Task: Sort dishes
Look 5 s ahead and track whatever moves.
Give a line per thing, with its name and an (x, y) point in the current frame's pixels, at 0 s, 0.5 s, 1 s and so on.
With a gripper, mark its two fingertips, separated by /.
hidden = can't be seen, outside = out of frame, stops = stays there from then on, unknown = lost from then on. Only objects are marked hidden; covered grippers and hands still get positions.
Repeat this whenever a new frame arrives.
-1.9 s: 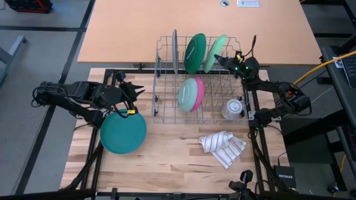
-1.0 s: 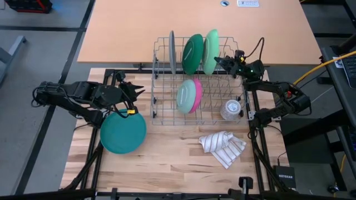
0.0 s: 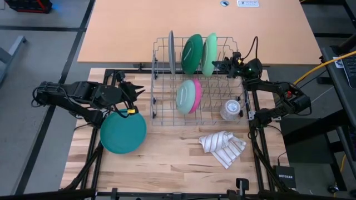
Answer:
light green plate: (209, 54) (208, 55) (206, 52) (205, 50) (205, 51) (206, 53) (208, 53) (208, 56) (211, 62) stops
robot's right gripper: (212, 63)/(212, 62) (211, 64)/(211, 64) (210, 59)/(210, 58) (209, 56)/(209, 56) (209, 56)/(210, 56) (209, 59)/(209, 59) (211, 57)/(212, 57) (211, 57)/(213, 57) (220, 57)/(222, 58) (216, 60)/(218, 60) (214, 54)/(215, 55)

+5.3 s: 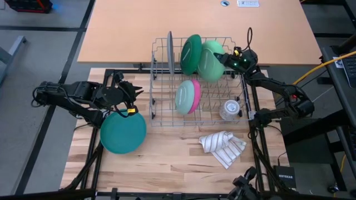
robot's left gripper: (142, 88)/(143, 90) (142, 88)/(143, 90) (142, 88)/(143, 90) (142, 88)/(143, 90) (142, 88)/(143, 90) (142, 88)/(143, 90) (142, 88)/(143, 90) (144, 112)/(145, 115) (143, 135)/(143, 143) (138, 149)/(138, 157) (134, 146)/(136, 154)
robot's right gripper: (215, 53)/(215, 53) (217, 49)/(217, 49) (215, 49)/(215, 49) (215, 49)/(216, 50) (215, 48)/(216, 50) (221, 47)/(222, 50) (231, 42)/(231, 45) (225, 60)/(223, 61) (215, 94)/(211, 95) (208, 118)/(205, 117) (207, 127)/(205, 126)

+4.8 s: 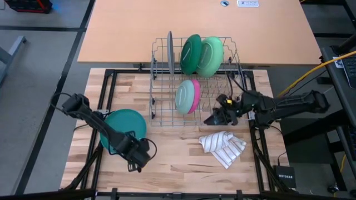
teal plate: (123, 132) (123, 132) (127, 129) (130, 132) (137, 141) (149, 152) (166, 157) (181, 160) (185, 159) (185, 153) (191, 121)
robot's left gripper: (135, 149)/(136, 157) (137, 144)/(138, 152) (137, 147)/(137, 148) (136, 149)/(136, 149) (133, 161)/(133, 161) (144, 170)/(144, 170) (161, 171)/(161, 171) (171, 169)/(171, 169) (173, 166)/(173, 166) (178, 151)/(177, 156) (169, 122)/(167, 127)
robot's right gripper: (206, 124)/(204, 123) (207, 127)/(204, 125) (207, 127)/(204, 125) (205, 129)/(202, 126) (199, 132)/(197, 129) (196, 135)/(193, 131) (200, 150)/(196, 145) (209, 164)/(203, 159) (207, 163)/(207, 163) (205, 160)/(204, 159) (202, 142)/(201, 142)

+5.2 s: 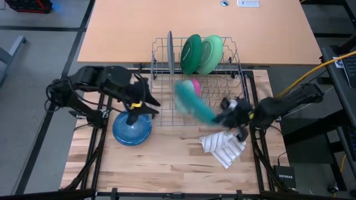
teal plate: (196, 103) (252, 48) (248, 56) (235, 53) (235, 43) (240, 42) (240, 46) (240, 52) (241, 59) (241, 59) (238, 58)
robot's left gripper: (160, 107)/(159, 113) (159, 99)/(159, 105) (164, 106)/(164, 112) stops
robot's right gripper: (210, 121)/(210, 121) (260, 59)/(259, 59) (256, 59)/(256, 59) (239, 60)/(239, 60) (246, 42)/(246, 42) (255, 40)/(255, 40) (253, 42)/(253, 42) (252, 52)/(252, 52) (252, 56)/(252, 56) stops

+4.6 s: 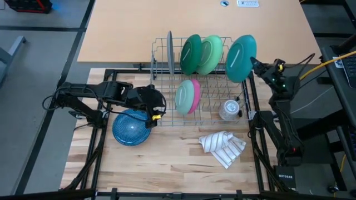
teal plate: (241, 59) (237, 58) (243, 52) (230, 56) (228, 54) (227, 51) (226, 53) (225, 55) stops
robot's left gripper: (165, 106)/(165, 112) (165, 107)/(165, 112) (164, 110)/(165, 116) (164, 112)/(164, 118) (164, 112)/(164, 118) (164, 112)/(164, 118) (164, 112)/(164, 118) (164, 112)/(164, 118) (164, 112)/(164, 118) (164, 112)/(165, 118) (168, 120)/(168, 125)
robot's right gripper: (252, 56)/(252, 56) (250, 55)/(250, 55) (255, 51)/(254, 51) (240, 51)/(239, 51) (236, 49)/(236, 49) (233, 50)/(233, 50) (230, 53)/(230, 53) (227, 56)/(227, 56) (225, 59)/(225, 59) stops

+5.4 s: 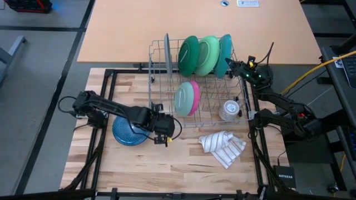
light green plate: (206, 56) (206, 56) (205, 56) (204, 55) (202, 55) (203, 55) (202, 55) (201, 55) stops
teal plate: (222, 56) (222, 56) (222, 56) (221, 52) (219, 50) (219, 51) (218, 51) (217, 52) (217, 53) (215, 51) (214, 52)
wire dish rack: (195, 83) (195, 82) (192, 81) (192, 81) (192, 81) (192, 81) (192, 81) (190, 80) stops
pale mint bowl: (184, 99) (184, 99) (180, 97) (180, 97) (180, 97) (180, 97) (179, 97) (177, 96) stops
pink bowl: (191, 98) (191, 98) (187, 97) (187, 97) (187, 97) (187, 97) (186, 96) (185, 95) stops
clear plastic cup: (229, 111) (229, 111) (225, 111) (225, 110) (225, 110) (225, 110) (224, 110) (222, 109) stops
robot's left gripper: (165, 121)/(166, 126) (160, 120)/(160, 124) (153, 120)/(153, 121) (153, 121)/(153, 121) (153, 121)/(153, 121) (153, 121)/(153, 122) (153, 122)/(153, 122) (149, 118)/(149, 119) stops
robot's right gripper: (225, 59)/(225, 59) (225, 59)/(225, 59) (225, 59)/(225, 59) (224, 55)/(224, 55) (222, 54)/(222, 54) (220, 56)/(220, 56) (219, 58)/(219, 58) (219, 57)/(219, 57) (219, 57)/(219, 57) (221, 53)/(221, 53) (217, 54)/(217, 54)

